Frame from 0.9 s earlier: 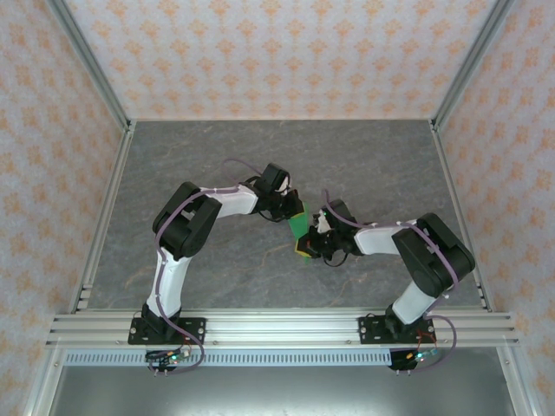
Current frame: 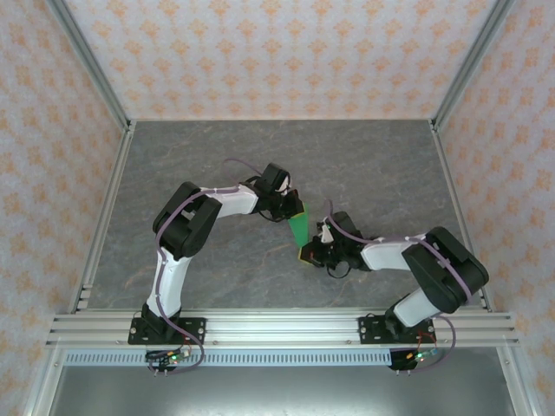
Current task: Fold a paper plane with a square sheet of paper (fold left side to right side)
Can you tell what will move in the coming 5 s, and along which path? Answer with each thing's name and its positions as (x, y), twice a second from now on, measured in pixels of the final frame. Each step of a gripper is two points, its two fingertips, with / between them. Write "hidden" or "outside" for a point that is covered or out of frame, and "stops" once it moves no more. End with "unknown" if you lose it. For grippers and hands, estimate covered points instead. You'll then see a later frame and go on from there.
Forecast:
green folded paper plane: (297, 224) (297, 224) (297, 224) (297, 224) (297, 224) (297, 224) (297, 225) (296, 224) (308, 225) (317, 227) (317, 219)
robot's left gripper: (301, 213)/(301, 213) (301, 213)/(301, 213) (301, 213)/(301, 213) (301, 213)/(301, 213) (302, 212)/(302, 212) (284, 184)/(292, 178) (245, 204)/(257, 198) (231, 205)/(244, 200) (228, 206)/(243, 201) (222, 206)/(238, 200) (210, 214)/(230, 206)
robot's right gripper: (300, 258)/(300, 258) (306, 257)/(306, 257) (303, 249)/(303, 249) (301, 255)/(301, 255) (307, 271)/(308, 271) (301, 238)/(313, 238) (297, 230)/(307, 228) (301, 218)/(302, 218) (313, 230)/(318, 231) (310, 226)/(323, 223) (313, 233)/(332, 232)

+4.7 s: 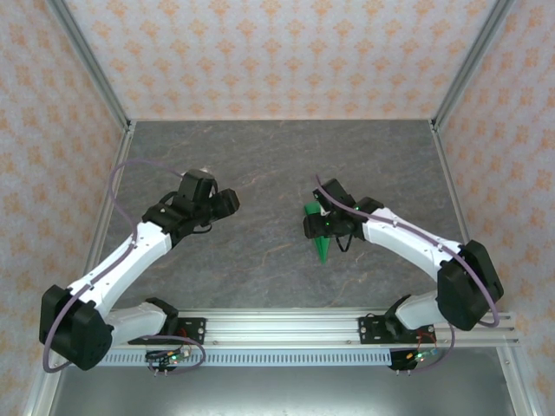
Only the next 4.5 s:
green folded paper plane: (317, 227) (316, 213) (315, 199) (314, 185) stops
robot's left gripper: (216, 206)/(233, 200) (208, 213)/(229, 205) (207, 214)/(228, 206) (202, 212)/(231, 203) (204, 212)/(233, 204) (203, 203)/(233, 196) (171, 190)/(200, 175) (147, 198)/(178, 186) (167, 202)/(197, 199) (168, 197)/(198, 194)
robot's right gripper: (310, 228)/(328, 226) (316, 235)/(330, 235) (315, 239)/(322, 239) (314, 196)/(315, 196) (310, 195)/(311, 195) (308, 196)/(318, 196) (347, 180)/(376, 182) (382, 196)/(412, 206) (376, 193)/(405, 201) (376, 191)/(405, 199)

